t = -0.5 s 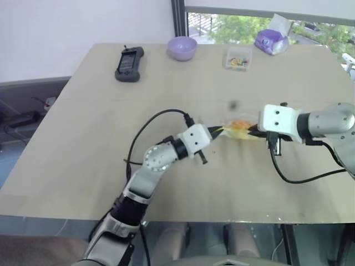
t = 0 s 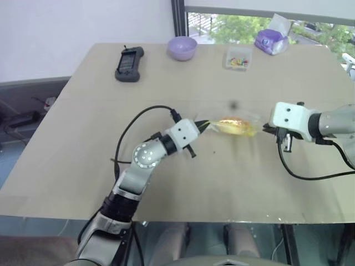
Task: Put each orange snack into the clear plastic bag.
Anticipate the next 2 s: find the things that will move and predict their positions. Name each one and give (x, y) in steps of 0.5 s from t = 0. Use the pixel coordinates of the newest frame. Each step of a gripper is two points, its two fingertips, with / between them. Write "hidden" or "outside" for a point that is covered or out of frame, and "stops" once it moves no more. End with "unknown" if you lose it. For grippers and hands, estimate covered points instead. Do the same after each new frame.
clear plastic bag with yellow zipper: (233, 124) (232, 119) (231, 63) (228, 112) (228, 130)
round orange snack: (232, 126) (230, 119) (226, 71) (228, 115) (231, 126)
left gripper: (209, 120)/(210, 122) (206, 114)/(207, 116) (199, 38)/(201, 40) (203, 107)/(206, 112) (176, 129)/(186, 139)
right gripper: (262, 126)/(262, 130) (268, 115)/(268, 119) (272, 39)/(270, 44) (262, 118)/(261, 123) (284, 133)/(280, 144)

